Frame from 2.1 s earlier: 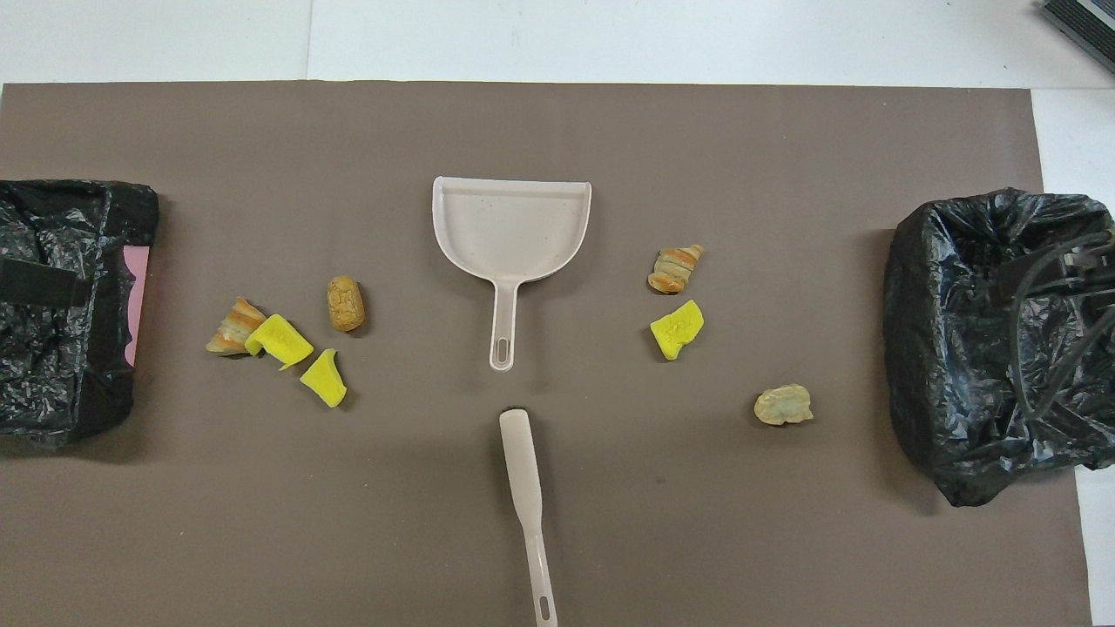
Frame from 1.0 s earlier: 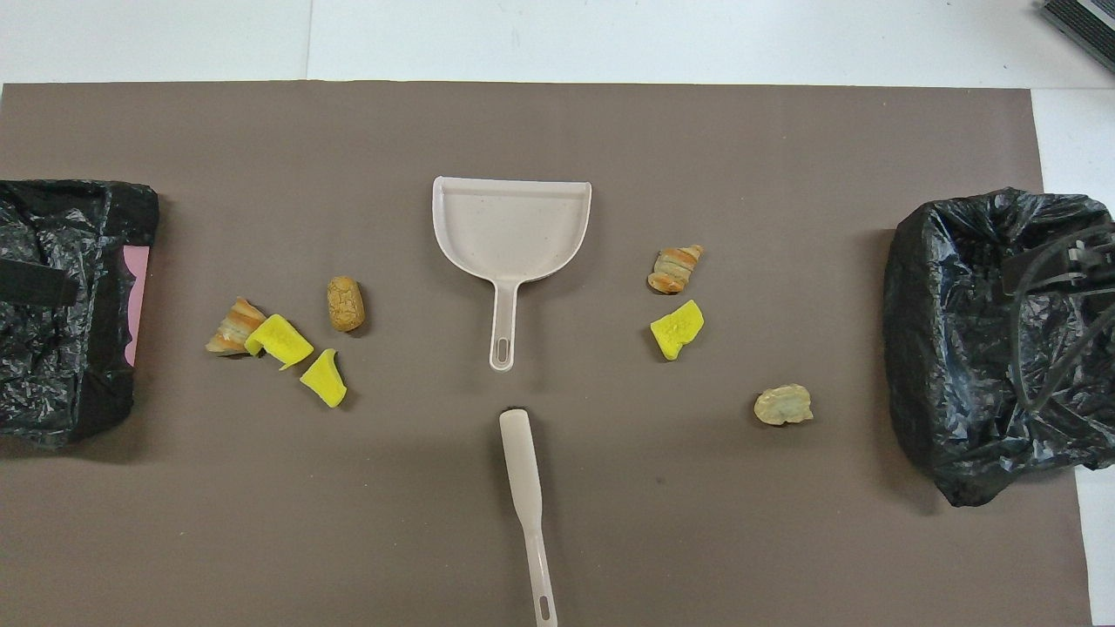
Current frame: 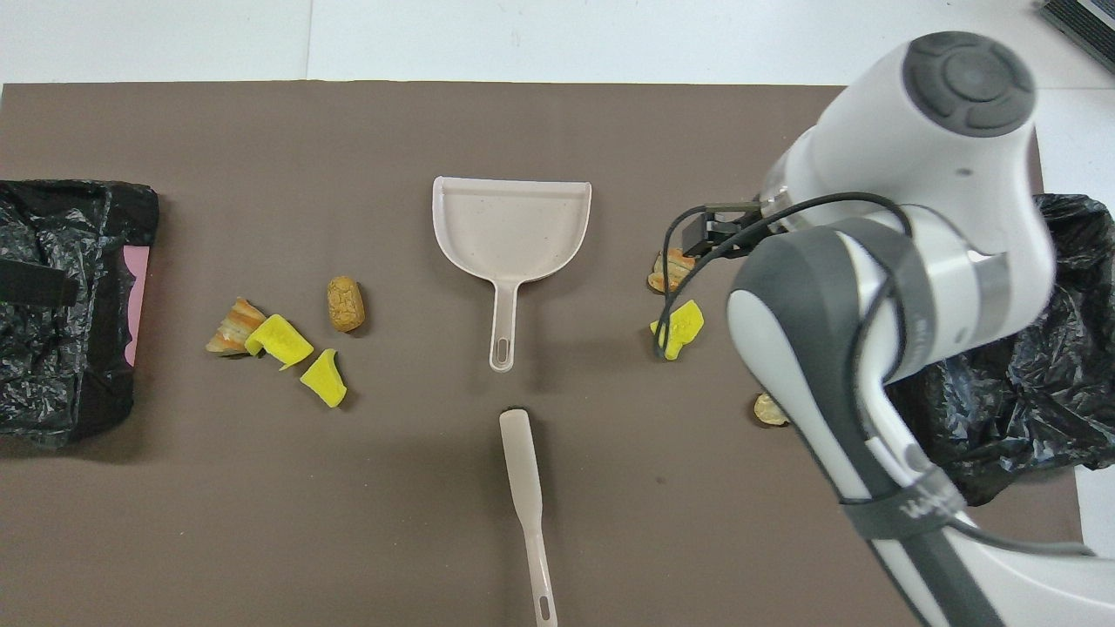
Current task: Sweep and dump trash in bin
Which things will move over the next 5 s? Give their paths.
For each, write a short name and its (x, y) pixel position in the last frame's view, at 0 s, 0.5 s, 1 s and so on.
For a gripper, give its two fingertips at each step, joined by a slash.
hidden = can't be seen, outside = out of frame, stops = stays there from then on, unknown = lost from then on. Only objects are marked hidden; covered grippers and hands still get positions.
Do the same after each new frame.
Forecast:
beige dustpan: (510, 244) (510, 244) (510, 244) (510, 244) (510, 244) (512, 240) (548, 215) (603, 206) (644, 225) (633, 251) (636, 294)
robot's right gripper: (774, 259)/(695, 256) (641, 271)/(570, 263) (567, 309)/(501, 305) (554, 316)/(491, 314) (537, 315)/(482, 318) (520, 318)/(499, 320) (558, 294)/(535, 295) (667, 268)/(643, 275) (714, 280)/(694, 292) (710, 293)/(695, 311) (735, 303)/(729, 325)

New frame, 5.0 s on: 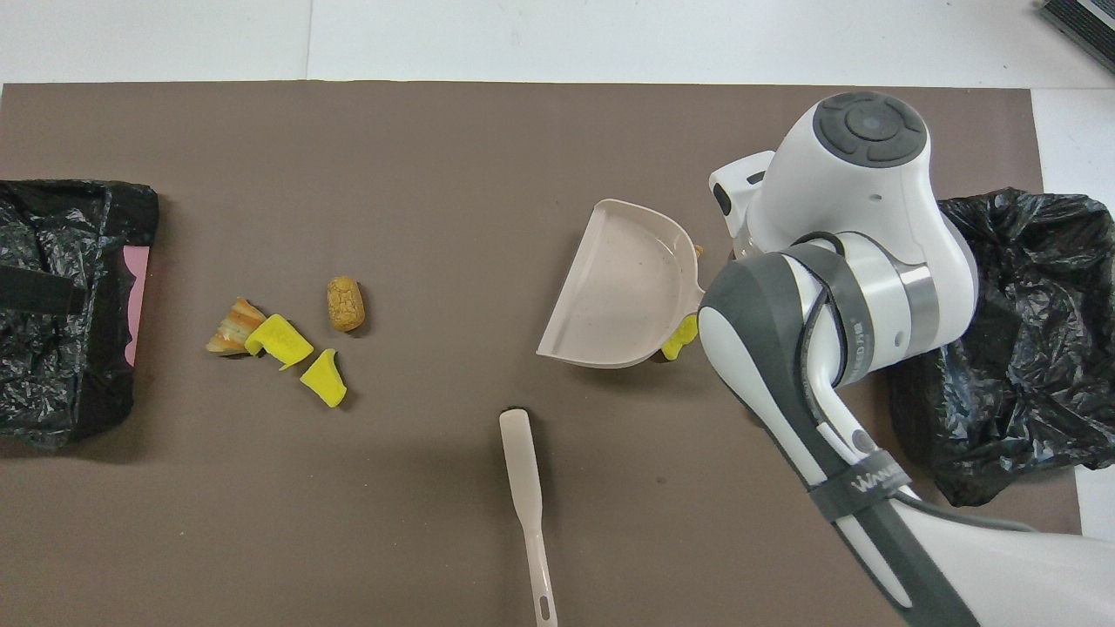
beige dustpan: (636, 293) (642, 314) (651, 330) (648, 350) (645, 351) (641, 352) (636, 352) (631, 353) (595, 361) (555, 363) (540, 362)
beige hand brush: (528, 512) (528, 512) (528, 512) (528, 512) (528, 512) (528, 512) (528, 512) (498, 492) (405, 435) (297, 385) (187, 363)
robot's left gripper: (70, 300)/outside (289, 402)/(191, 384) (473, 515)/(388, 509) (560, 569)/(488, 572) (560, 567)/(508, 571) (558, 577)/(520, 581) (551, 580)/(527, 583) (521, 562)/(502, 565) (434, 505)/(414, 510) (317, 446)/(296, 451) (198, 424)/(176, 429)
robot's right gripper: (734, 303)/(728, 325) (744, 300)/(744, 323) (749, 309)/(751, 332) (739, 324)/(742, 346) (734, 324)/(737, 346) (733, 324)/(736, 346) (726, 324)/(730, 346) (722, 323)/(726, 345) (688, 329)/(692, 351) (635, 345)/(637, 367) (629, 345)/(630, 367)

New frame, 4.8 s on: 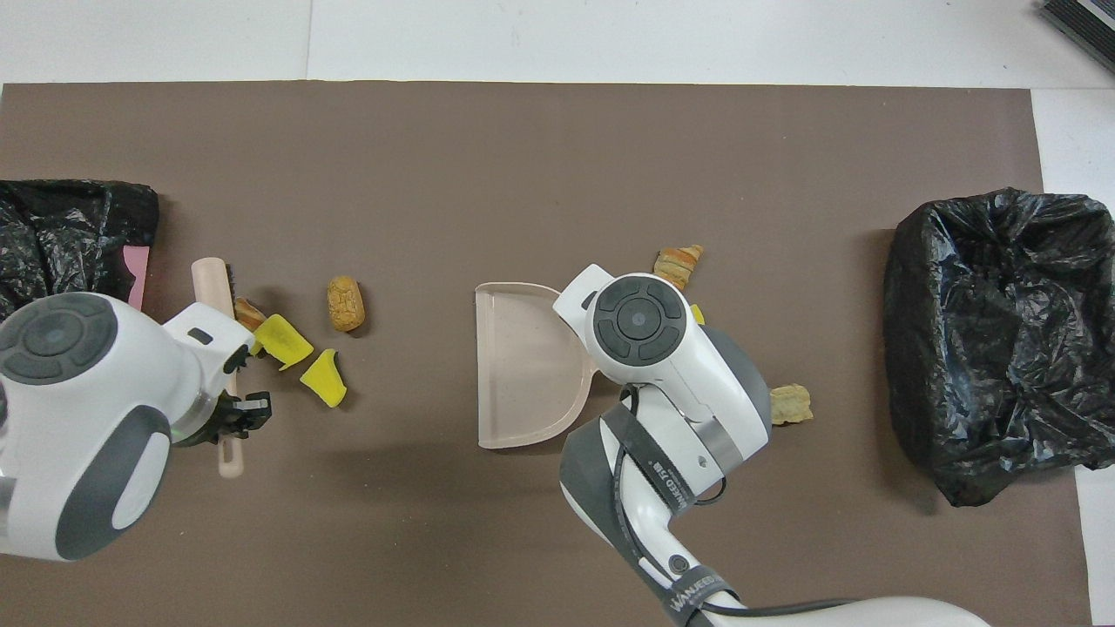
beige hand brush: (220, 362) (154, 369) (178, 390) (260, 403) (359, 425) (452, 445) (449, 415) (363, 352) (309, 334) (317, 356) (383, 398)
striped croissant piece: (235, 327) (235, 327) (239, 327) (288, 326) (398, 347) (506, 367) (525, 357) (512, 347) stops
yellow and green sponge scrap: (279, 341) (279, 341) (283, 340) (332, 333) (444, 336) (554, 339) stops
yellow sponge scrap: (324, 378) (324, 378) (325, 378) (341, 379) (410, 397) (506, 418) (534, 406) stops
small brown bread roll: (345, 303) (345, 303) (345, 303) (349, 301) (365, 295) (368, 298) (368, 298) (368, 298) (368, 298) (393, 307) (446, 322)
robot's left gripper: (242, 428)/(220, 433) (164, 429)/(142, 435) (188, 449)/(166, 454) (272, 465)/(252, 468) (369, 483)/(350, 484) (458, 522)/(440, 518) (450, 480)/(432, 477) (334, 397)/(315, 394) (264, 381)/(246, 376) (275, 413)/(259, 407) (364, 464)/(348, 456)

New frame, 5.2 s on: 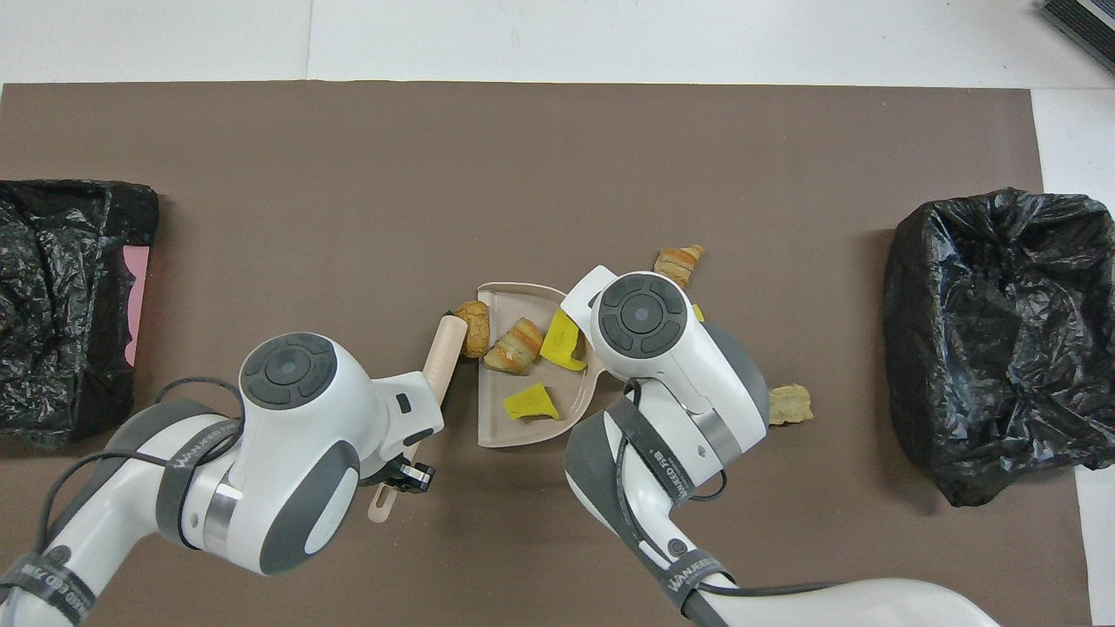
beige dustpan: (542, 362) (552, 356) (572, 341) (621, 313) (713, 291) (840, 276) (975, 288) (1088, 332) (1103, 351) (1098, 348) (1108, 320)
beige hand brush: (420, 415) (448, 425) (438, 426) (455, 463) (488, 539) (496, 556) stops
striped croissant piece: (514, 347) (535, 358) (555, 341) (602, 314) (690, 293) (813, 279) (948, 289) (1071, 329) (1081, 346) (1052, 345) (1044, 328)
yellow and green sponge scrap: (563, 341) (581, 351) (602, 336) (652, 309) (742, 285) (869, 271) (1002, 281) (1112, 313) hidden (1108, 338) (1094, 338)
yellow sponge scrap: (530, 402) (539, 397) (560, 379) (609, 354) (701, 335) (828, 323) (963, 335) (1087, 376) (1102, 393) (1099, 399) (1085, 389)
small brown bread roll: (472, 329) (523, 326) (540, 307) (587, 280) (674, 257) (799, 242) (935, 252) (1058, 290) (1067, 300) (1023, 284) (1023, 282)
robot's left gripper: (401, 478)/(384, 472) (439, 489)/(422, 484) (429, 484)/(411, 483) (482, 530)/(463, 533) (504, 625)/outside outside (532, 610)/(483, 615) (531, 481)/(462, 481) (453, 379)/(385, 375) (354, 292)/(279, 289) (217, 277)/(126, 262)
robot's right gripper: (634, 347)/(635, 368) (640, 346)/(641, 367) (667, 331)/(667, 352) (710, 295)/(711, 318) (815, 271)/(818, 294) (945, 253)/(948, 276) (1110, 268)/(1113, 292) outside outside outside outside

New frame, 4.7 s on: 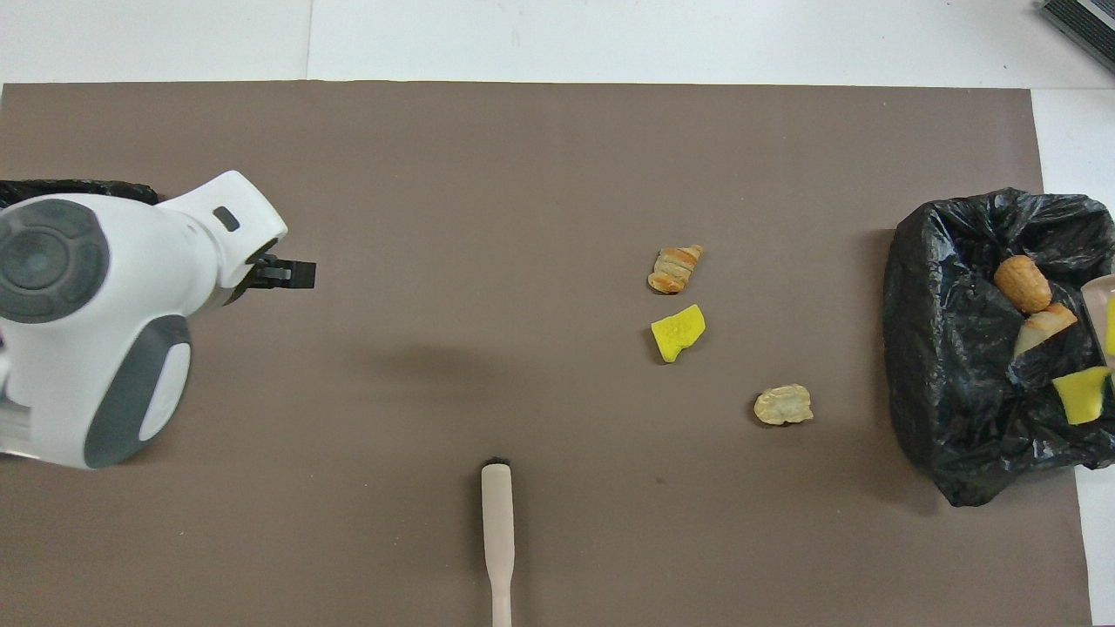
beige dustpan: (1103, 340) (1111, 307) (1094, 344) (967, 324) (814, 293) (686, 264) (596, 257) (545, 252) (533, 252) stops
yellow and green sponge scrap: (1112, 327) (1078, 348) (1045, 365) hidden hidden (1038, 369) stops
robot's left gripper: (288, 269)/(205, 262) (153, 286)/(54, 266) (108, 287)/(1, 264) (99, 286)/outside (99, 286)/outside (99, 287)/outside (99, 287)/outside (99, 291)/outside (103, 307)/outside (219, 301)/(121, 281) (414, 308)/(333, 297)
robot's right gripper: outside outside outside outside (927, 319)/(917, 342) (767, 327)/(750, 342) (627, 340)/(606, 345) (546, 326)/(525, 327) (554, 331)/(498, 330) (538, 425)/(470, 431) (519, 551)/(449, 554)

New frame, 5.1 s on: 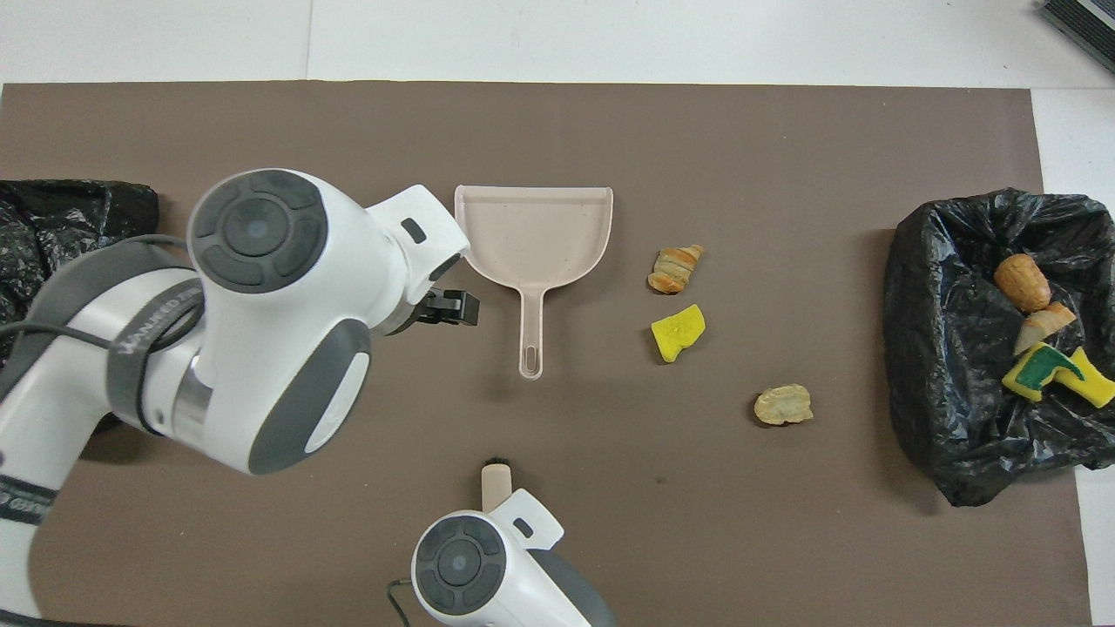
beige dustpan: (533, 253) (533, 253) (533, 253) (533, 253) (532, 253) (519, 246) (510, 245) (514, 262) (527, 286) (538, 313) (535, 326)
beige hand brush: (498, 557) (499, 557) (508, 556) (567, 523) (660, 460) (721, 430) hidden (768, 432) (715, 382) (748, 348) (736, 345)
yellow sponge scrap: (678, 331) (678, 331) (678, 331) (678, 331) (678, 331) (678, 331) (678, 331) (670, 329) (654, 324) stops
pale bread piece: (784, 404) (784, 404) (784, 404) (784, 404) (784, 404) hidden (790, 398) (761, 372) (693, 333) (697, 337) (699, 346)
robot's left gripper: (448, 310)/(369, 302) (544, 319)/(475, 320) (545, 315)/(479, 318) (554, 319)/(493, 322) (541, 324)/(508, 326) (528, 320)/(507, 320) (460, 321)/(440, 312) (443, 330)/(426, 315) (435, 330)/(426, 310) (442, 340)/(437, 319) (441, 354)/(435, 333)
robot's right gripper: (529, 577)/(461, 579) outside/(485, 625) (519, 623)/(499, 623) (559, 590)/(540, 587) (670, 522)/(649, 518) (765, 476)/(745, 471) (807, 514)/(788, 508) (772, 488)/(753, 483) (716, 434)/(697, 430) (757, 395)/(737, 392) (754, 384)/(735, 385)

